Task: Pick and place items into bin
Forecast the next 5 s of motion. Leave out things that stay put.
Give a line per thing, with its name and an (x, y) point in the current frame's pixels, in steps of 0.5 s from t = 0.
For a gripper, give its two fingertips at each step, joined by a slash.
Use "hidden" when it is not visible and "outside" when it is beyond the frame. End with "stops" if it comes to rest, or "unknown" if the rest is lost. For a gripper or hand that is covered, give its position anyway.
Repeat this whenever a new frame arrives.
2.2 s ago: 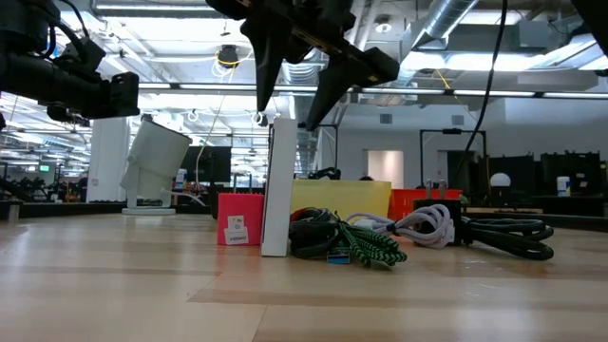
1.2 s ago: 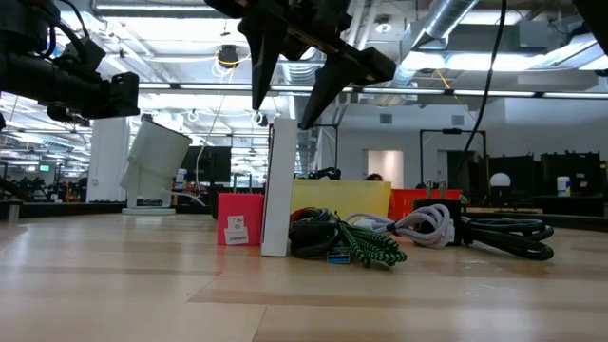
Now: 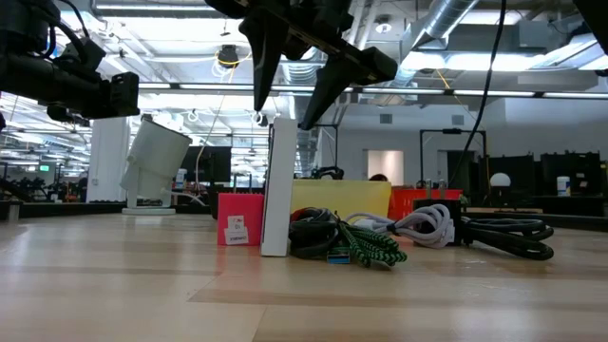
white cardboard box: (279, 187) (279, 187) (279, 187) (279, 187) (279, 187) (279, 187) (279, 187) (282, 188) (286, 188) (289, 189) (307, 154)
pink wall charger: (241, 218) (241, 218) (241, 218) (241, 218) (241, 218) (241, 218) (241, 218) (233, 218) (225, 218) (217, 218) (216, 218)
black cable with red strap: (308, 233) (308, 233) (308, 233) (308, 233) (308, 233) (308, 233) (308, 233) (318, 233) (329, 233) (339, 233) (339, 233)
green braided cable: (361, 241) (361, 241) (361, 241) (361, 241) (361, 241) (361, 241) (361, 241) (383, 241) (404, 241) (426, 240) (426, 240)
robot's right gripper: (262, 108)/(305, 127) (255, 116)/(299, 134) (254, 131)/(299, 148) (255, 132)/(300, 149) (255, 132)/(300, 149) (253, 131)/(298, 148) (254, 131)/(299, 148) (258, 160)/(304, 172) (251, 161)/(291, 173) (268, 167)/(275, 169) (265, 162)/(272, 164)

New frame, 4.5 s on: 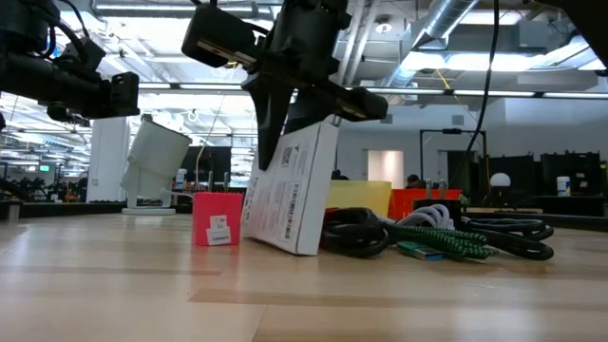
white cardboard box: (289, 189) (307, 154) (326, 118) (344, 94) (383, 111) (419, 150) (413, 160) (418, 164) (422, 167) (425, 169) hidden
robot's right gripper: (268, 167)/(275, 169) (265, 162)/(272, 164) (311, 116)/(317, 117) (331, 86)/(335, 87) (372, 97)/(375, 97) (396, 153)/(400, 152) (407, 153)/(410, 153) (409, 152)/(414, 151) (408, 152)/(414, 151) (407, 174)/(413, 172) (401, 178)/(414, 174)

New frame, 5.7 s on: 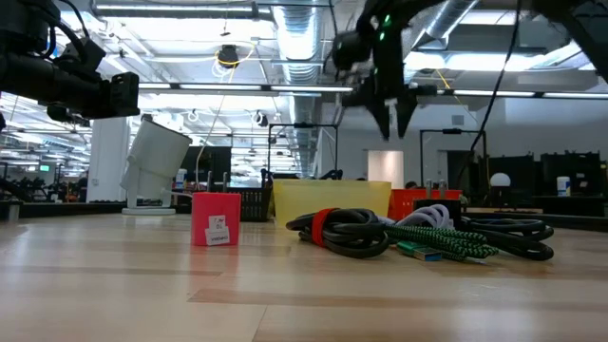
robot's right gripper: (387, 138)/(400, 136) (413, 62)/(420, 62) outside (409, 22)/(413, 34) (377, 90)/(385, 104) (382, 144)/(390, 154) (400, 153)/(406, 168) (414, 187)/(428, 206) (447, 201)/(463, 220) (445, 198)/(464, 220) (435, 190)/(459, 216)

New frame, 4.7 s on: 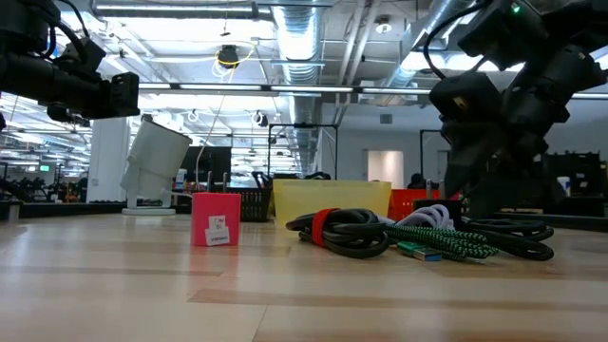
green braided cable: (426, 240) (426, 240) (426, 240) (426, 240) (417, 240) stops
plain black bundled cable: (492, 237) (492, 237) (492, 237) (494, 235) (500, 235) (493, 233) (465, 218) (397, 111) (357, 116) (330, 152) (319, 170)
robot's right gripper: (443, 198)/(466, 221) (435, 191)/(459, 216) (440, 196)/(465, 220) (441, 205)/(467, 229) (415, 224)/(442, 252) (426, 241)/(432, 246) (405, 209)/(410, 213) (374, 93)/(376, 98) (346, 92)/(348, 95) (326, 121)/(332, 128) (320, 87)/(327, 103)

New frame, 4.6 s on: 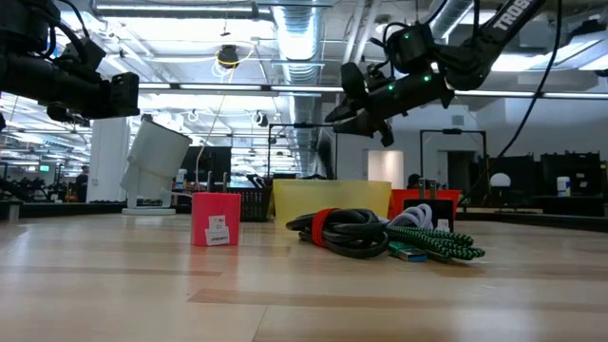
plain black bundled cable: (325, 159) (318, 172) (313, 181) stops
robot's left gripper: (138, 114)/(138, 114) (138, 114)/(138, 114) (136, 111)/(136, 111) (136, 113)/(136, 113) (125, 107)/(125, 107) (151, 83)/(151, 83) (187, 47)/(187, 47) (242, 73)/(242, 73) (275, 83)/(275, 82) (285, 107)/(275, 105) (294, 105)/(276, 107)
robot's right gripper: (325, 119)/(332, 128) (332, 75)/(338, 92) (432, 107)/(449, 116) (464, 94)/(486, 102) (454, 117)/(477, 126) (452, 123)/(478, 123) (449, 120)/(475, 121) (448, 122)/(474, 122) (440, 130)/(464, 131) (436, 141)/(458, 141) (439, 153)/(459, 148)

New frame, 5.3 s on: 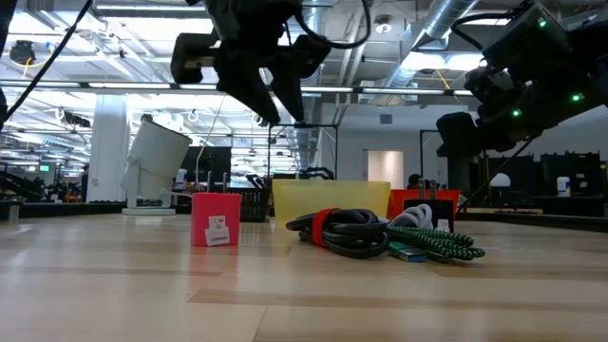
black cable with red strap: (339, 233) (339, 233) (339, 233) (339, 233) (340, 233) (341, 233) (342, 233) (339, 233) (335, 232) (322, 229) (339, 164)
robot's left gripper: (299, 121)/(279, 125) (303, 121)/(278, 124) (342, 115)/(323, 119) (339, 141)/(318, 144) (333, 144)/(308, 146) (319, 181)/(292, 184) (321, 208)/(292, 212) (326, 217)/(296, 222) (317, 225)/(302, 227) (303, 223)/(302, 223) (315, 150)/(315, 150)
robot's right gripper: (438, 153)/(458, 148) (437, 152)/(458, 148) (429, 160)/(447, 158) (427, 156)/(444, 156) (426, 151)/(442, 152) stops

